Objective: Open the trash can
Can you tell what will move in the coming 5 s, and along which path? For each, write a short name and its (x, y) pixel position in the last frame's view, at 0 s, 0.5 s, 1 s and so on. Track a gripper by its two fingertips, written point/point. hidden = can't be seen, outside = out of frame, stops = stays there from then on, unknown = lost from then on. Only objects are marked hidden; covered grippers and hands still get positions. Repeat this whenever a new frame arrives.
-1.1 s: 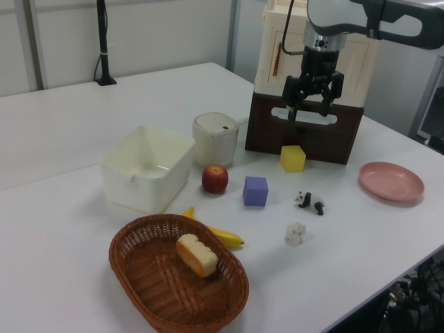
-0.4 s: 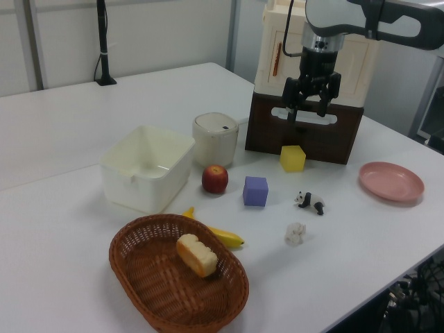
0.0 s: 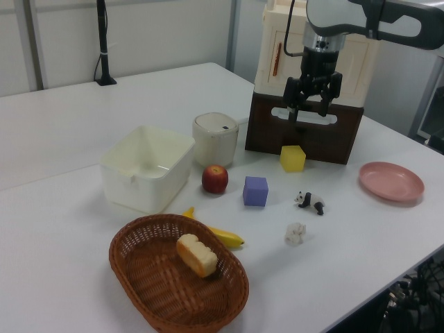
gripper: (321, 115)/(293, 121) (327, 117)/(299, 123) (318, 116)/(294, 122) (298, 121)/(295, 121) (280, 115)/(280, 115) (260, 102)/(260, 102) (243, 104)/(243, 104) (232, 108)/(231, 108) (230, 114)/(230, 114) (227, 125)/(227, 125) (227, 125)/(227, 125)

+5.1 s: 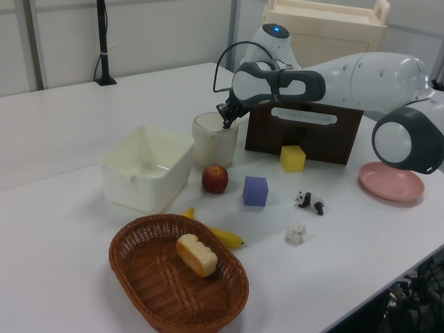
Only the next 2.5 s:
small white trash can: (215, 139) (215, 139) (214, 135) (214, 130) stops
gripper: (227, 125)/(227, 125) (227, 126)/(227, 126) (228, 97)/(228, 97) (248, 89)/(248, 89) (285, 117)/(276, 119) (309, 108)/(282, 113)

